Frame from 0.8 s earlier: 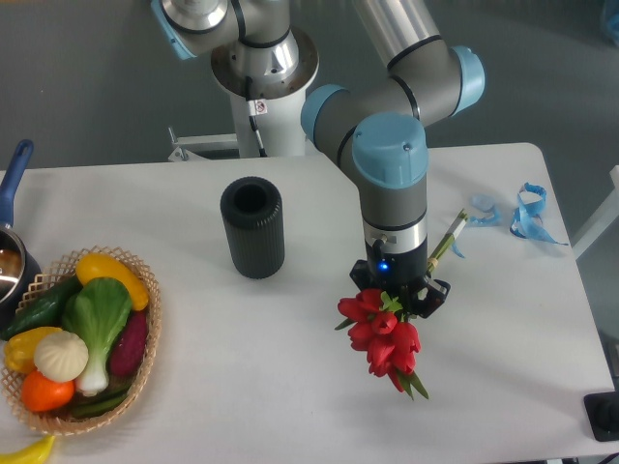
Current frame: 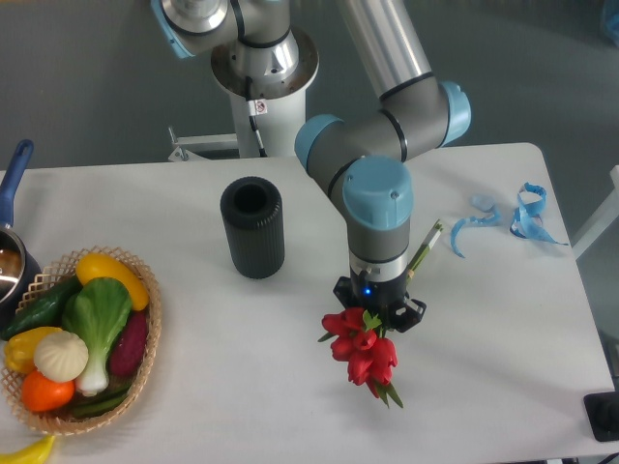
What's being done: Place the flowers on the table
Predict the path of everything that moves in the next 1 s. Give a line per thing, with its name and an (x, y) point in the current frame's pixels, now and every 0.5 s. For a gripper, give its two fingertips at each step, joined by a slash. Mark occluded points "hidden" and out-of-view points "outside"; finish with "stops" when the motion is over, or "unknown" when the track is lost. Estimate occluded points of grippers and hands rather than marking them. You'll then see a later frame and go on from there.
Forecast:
red tulip bouquet: (374, 325) (358, 342) (349, 352)
black two-finger gripper: (371, 325)/(387, 329) (352, 330)/(390, 343) (343, 306)/(401, 324)

